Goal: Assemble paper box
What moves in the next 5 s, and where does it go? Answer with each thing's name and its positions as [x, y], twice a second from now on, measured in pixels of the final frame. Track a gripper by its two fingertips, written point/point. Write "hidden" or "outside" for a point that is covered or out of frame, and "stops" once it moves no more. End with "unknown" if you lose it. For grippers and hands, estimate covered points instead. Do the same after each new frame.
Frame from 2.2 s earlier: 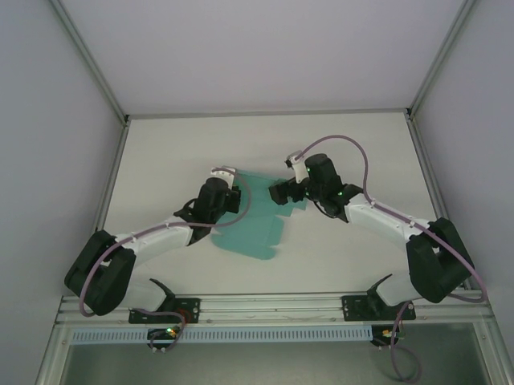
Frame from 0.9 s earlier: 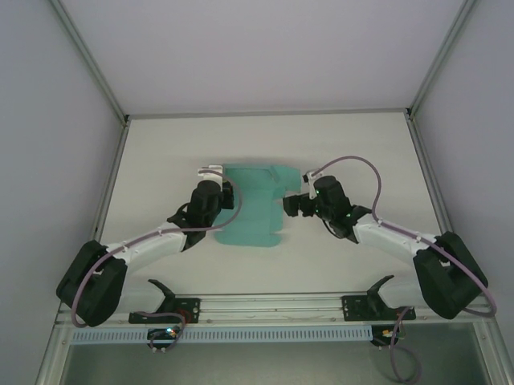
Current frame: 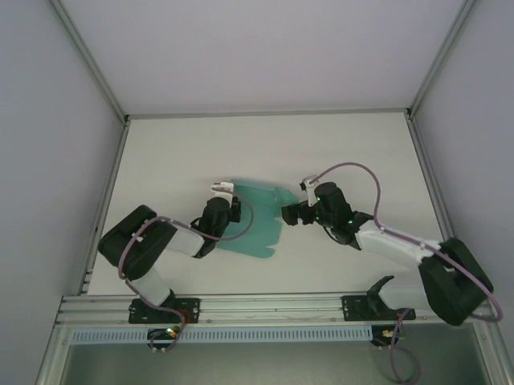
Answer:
teal paper box: [251, 216] [258, 216] [258, 218] [258, 218] [257, 219] [254, 216] [250, 213] [254, 214] [259, 215] [266, 212] [272, 212]
robot's left gripper: [220, 193]/[220, 193] [227, 192]/[227, 192] [228, 193]/[228, 193] [226, 193]/[228, 193] [226, 193]/[227, 193] [220, 188]/[220, 188] [217, 186]/[217, 186] [220, 195]/[220, 195] [223, 196]/[223, 196] [227, 195]/[228, 195] [234, 193]/[235, 194]
robot's right gripper: [284, 205]/[308, 196] [273, 168]/[298, 157] [258, 186]/[279, 173] [257, 188]/[278, 174] [269, 190]/[292, 178] [314, 187]/[338, 186] [284, 202]/[294, 195] [272, 216]/[278, 211] [273, 201]/[282, 196] [283, 190]/[283, 190] [292, 188]/[292, 188]

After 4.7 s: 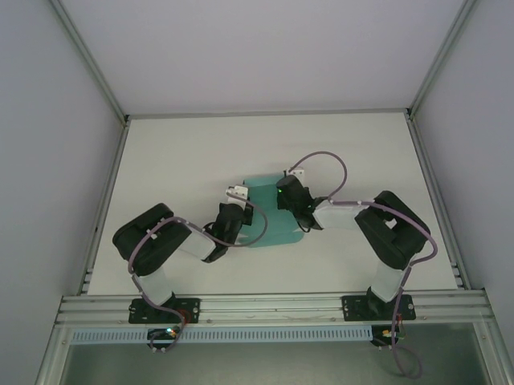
robot's right gripper: [287, 188]/[287, 188] [292, 188]/[292, 188] [286, 193]/[297, 192] [282, 187]/[290, 185] [286, 184]/[286, 184] [296, 187]/[296, 187] [295, 185]/[295, 185] [298, 188]/[301, 189] [289, 192]/[308, 190] [287, 193]/[306, 187] [304, 194]/[322, 189]

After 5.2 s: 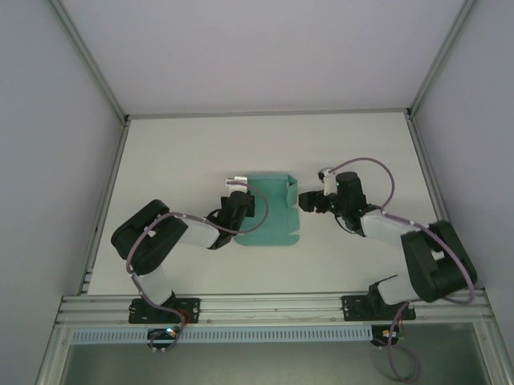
teal paper box: [268, 208] [268, 207] [272, 204] [274, 204] [279, 204] [284, 206] [283, 206] [282, 206] [282, 206] [276, 207] [271, 210]
robot's left gripper: [231, 189]/[231, 189] [231, 189]/[232, 189] [231, 188]/[232, 188] [235, 186]/[235, 186] [239, 185]/[240, 185] [245, 185]/[245, 185] [241, 187]/[242, 187] [241, 187]/[241, 187] [240, 187]/[240, 187] stops
robot's right gripper: [300, 194]/[315, 190] [281, 191]/[290, 188] [285, 179]/[288, 178] [288, 179]/[292, 179] [296, 180]/[296, 180] [301, 184]/[301, 184] [299, 180]/[299, 180] [298, 183]/[303, 184] [296, 183]/[302, 183] [285, 184]/[308, 178] [303, 179]/[330, 175]

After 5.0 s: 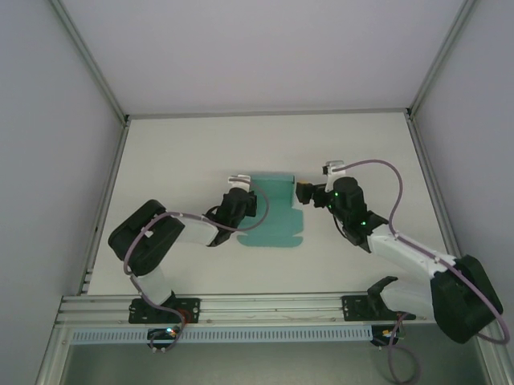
teal paper box: [271, 209] [261, 213] [233, 229] [249, 211] stops
robot's left gripper: [236, 188]/[236, 188] [239, 179]/[239, 179] [235, 195]/[235, 196] [263, 202]/[263, 202] [275, 198]/[261, 211] [240, 142]/[254, 170] [152, 194]/[184, 188] [155, 209]/[185, 202] [157, 208]/[187, 202] [159, 209]/[188, 203] [164, 208]/[194, 204]
robot's right gripper: [301, 180]/[328, 175] [322, 186]/[351, 184] [333, 194]/[363, 194] [340, 193]/[370, 193] [342, 195]/[372, 196] [318, 197]/[344, 193] [273, 205]/[284, 194] [277, 212]/[282, 206] [278, 211]/[281, 208] [276, 212]/[278, 210] [273, 210]/[278, 206]

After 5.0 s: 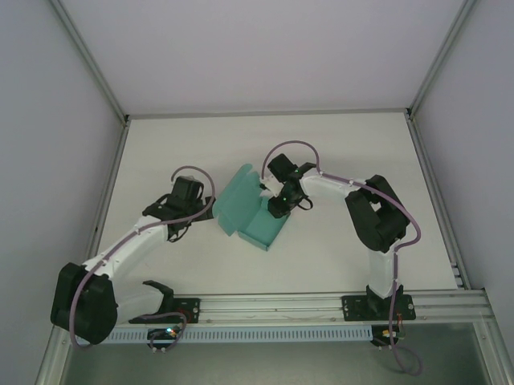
teal paper box: [251, 208] [249, 206] [251, 199] [258, 191] [265, 183] [273, 173] [282, 165] [281, 171] [291, 171] [292, 189] [289, 185]
robot's left gripper: [164, 208]/[194, 204] [168, 209]/[198, 205] [170, 208]/[199, 205] [162, 207]/[190, 197] [220, 176]/[245, 175] [233, 160]/[258, 165] [236, 159]/[262, 169] [234, 160]/[261, 170] [196, 180]/[226, 180] [177, 190]/[208, 187] [193, 197]/[222, 195]
robot's right gripper: [273, 210]/[278, 206] [269, 206]/[273, 202] [271, 204]/[271, 204] [275, 186]/[275, 186] [264, 179]/[264, 179] [272, 173]/[272, 173] [280, 170]/[280, 169] [279, 169]/[279, 169] [308, 181]/[308, 181] [309, 209]/[309, 209] [307, 207]/[307, 207]

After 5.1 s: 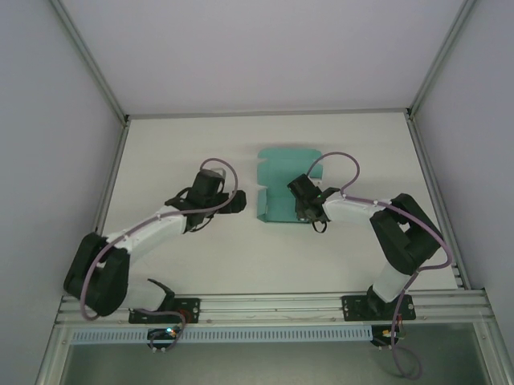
robot's left gripper: [200, 196]/[228, 195] [225, 195]/[245, 194] [236, 198]/[253, 197] [243, 195]/[259, 195] [249, 192]/[264, 193] [258, 192]/[268, 193] [255, 197]/[260, 198] [254, 192]/[254, 192] [250, 193]/[250, 193] [254, 195]/[255, 195] [254, 196]/[254, 196]

